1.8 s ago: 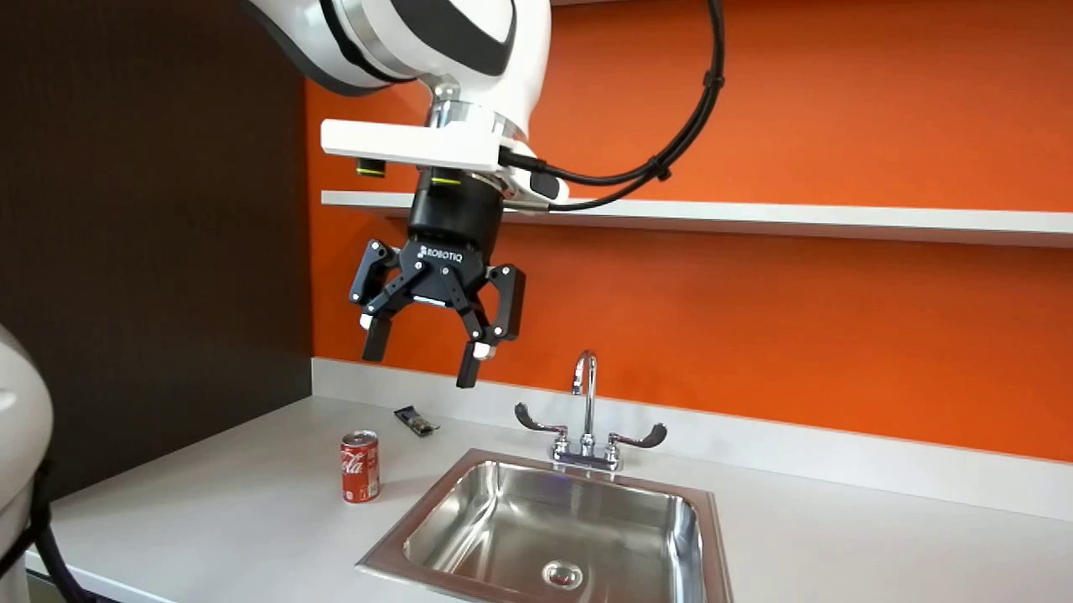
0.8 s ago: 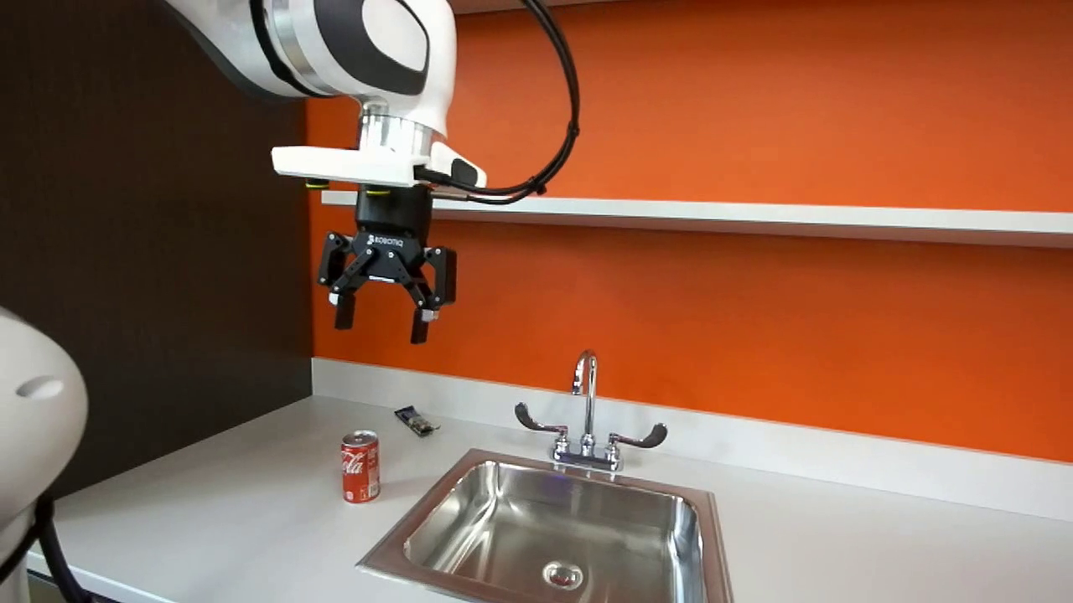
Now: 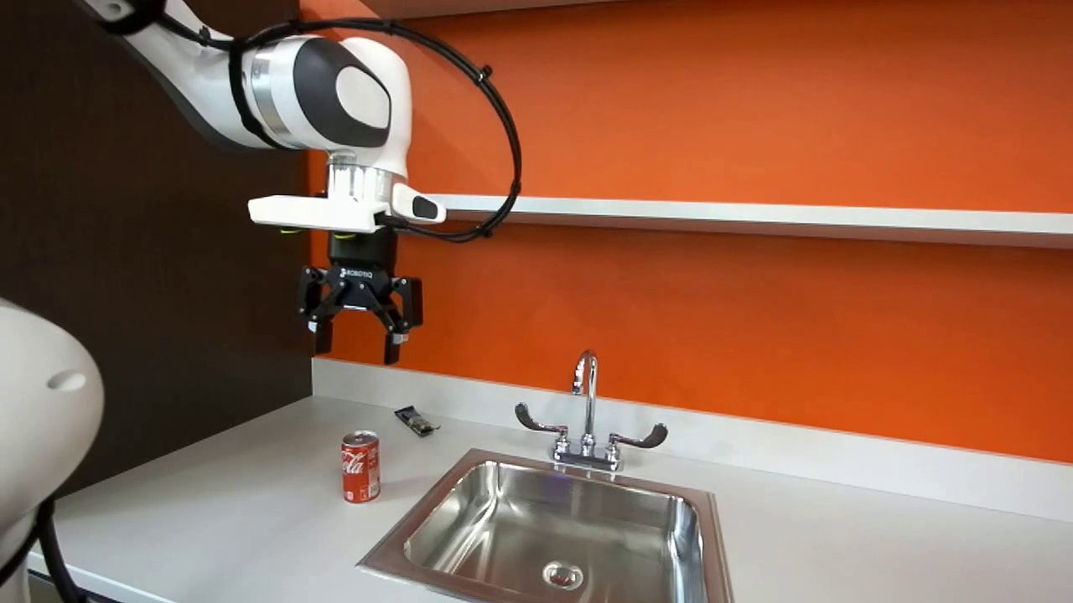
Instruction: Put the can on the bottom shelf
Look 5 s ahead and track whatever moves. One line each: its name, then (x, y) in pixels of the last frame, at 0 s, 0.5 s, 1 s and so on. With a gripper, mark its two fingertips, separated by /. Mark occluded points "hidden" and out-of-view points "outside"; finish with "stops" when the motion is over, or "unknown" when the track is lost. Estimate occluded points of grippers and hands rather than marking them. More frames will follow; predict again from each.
gripper: (393, 363)/(327, 355) (380, 386)/(317, 378) (369, 415)/(308, 408) (365, 446)/(307, 440) (357, 474)/(299, 467) (352, 481)/(296, 474) (354, 481)/(299, 473) (356, 477)/(303, 467) (367, 469)/(317, 459) (375, 466)/(328, 454) (379, 463)/(334, 451)

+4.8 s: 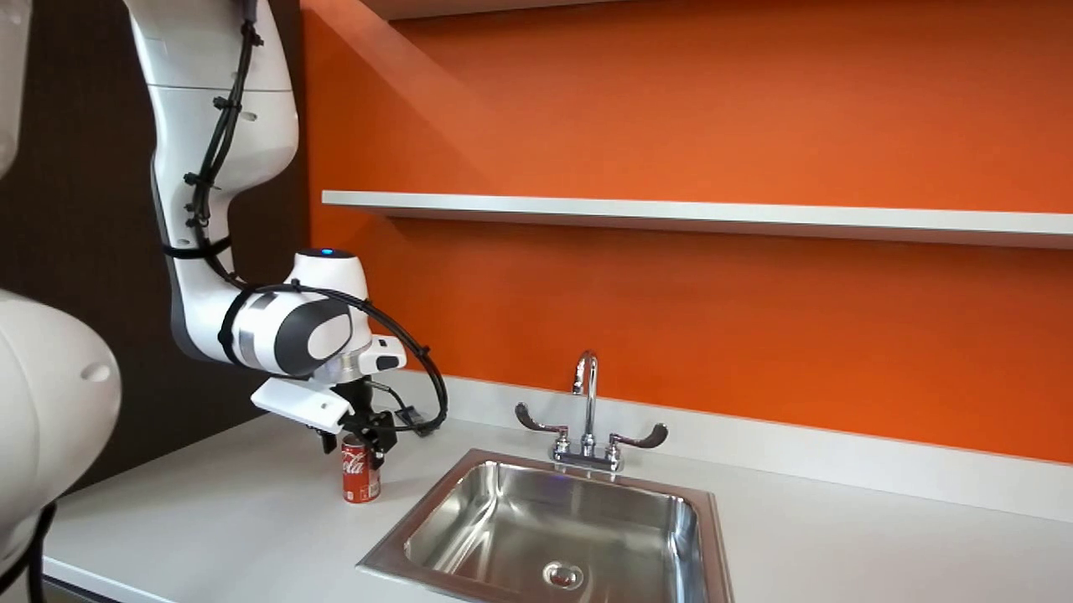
red Coca-Cola can: (360, 467) (360, 467) (359, 465) (362, 462) (377, 453) (375, 441) (354, 391) (342, 315) (342, 234) (341, 166) (335, 131)
gripper: (377, 464)/(332, 451) (380, 464)/(336, 450) (372, 462)/(342, 453) (375, 461)/(346, 452) (391, 449)/(361, 439) (397, 437)/(364, 431) (370, 386)/(334, 381) (361, 306)/(325, 303) (361, 224)/(324, 223) (362, 155)/(326, 154) (350, 116)/(314, 115)

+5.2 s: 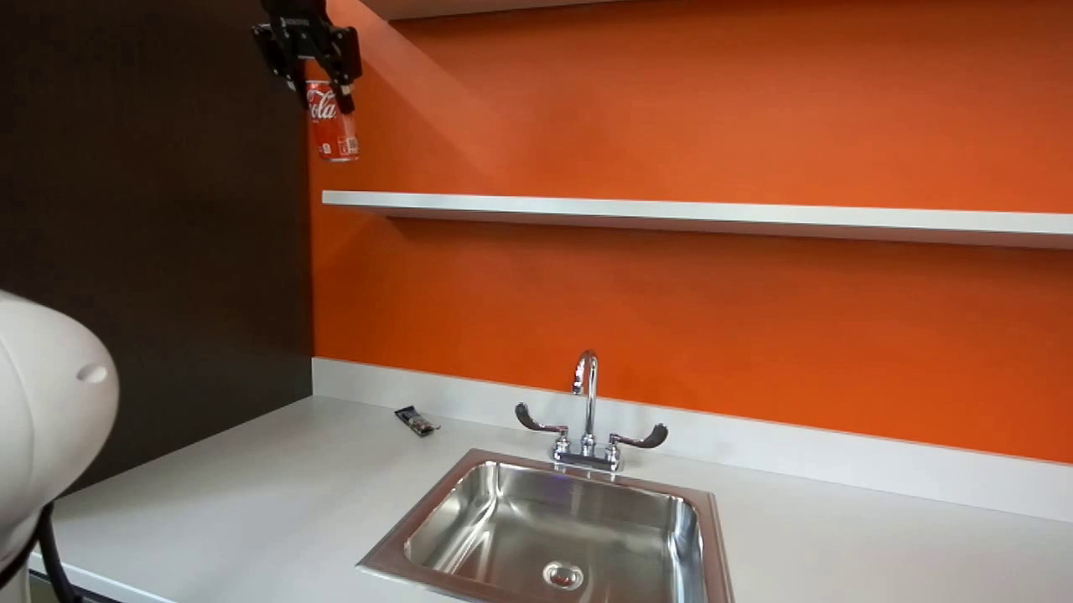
red Coca-Cola can: (332, 121) (342, 119) (367, 126) (400, 141) (414, 151) (421, 155) (424, 161) stops
gripper: (350, 111)/(314, 109) (359, 110)/(325, 107) (384, 118)/(354, 115) (414, 133)/(386, 132) (427, 144)/(401, 143) (434, 147)/(409, 147) (436, 157)/(412, 158) (433, 157)/(409, 159) (439, 155)/(405, 157) (442, 152)/(408, 154) (446, 150)/(411, 152)

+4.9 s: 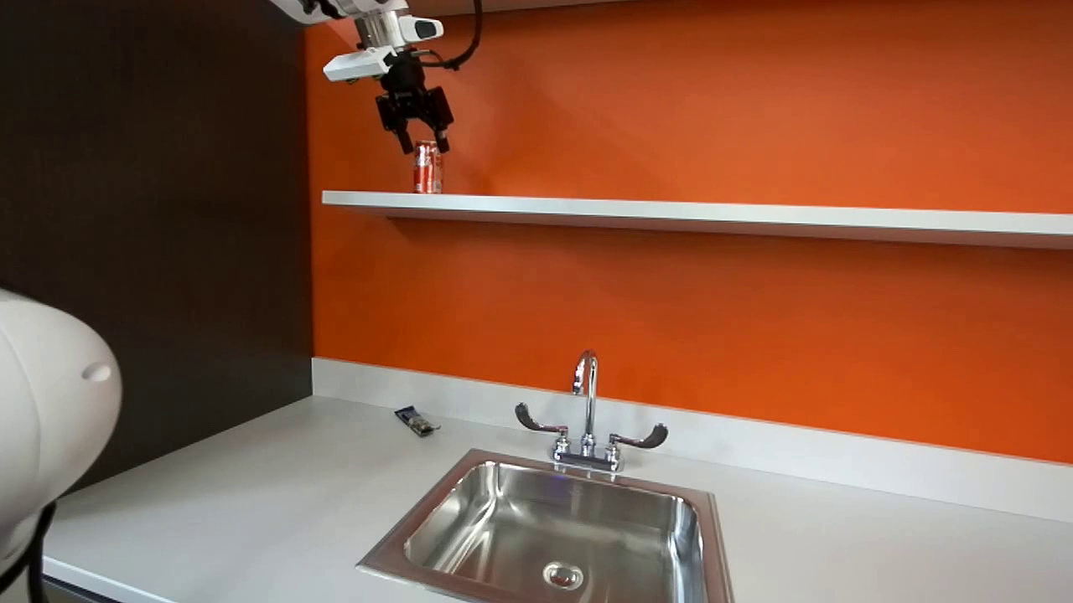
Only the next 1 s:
gripper: (446, 151)/(411, 153) (441, 145)/(403, 150) (412, 159)/(365, 168)

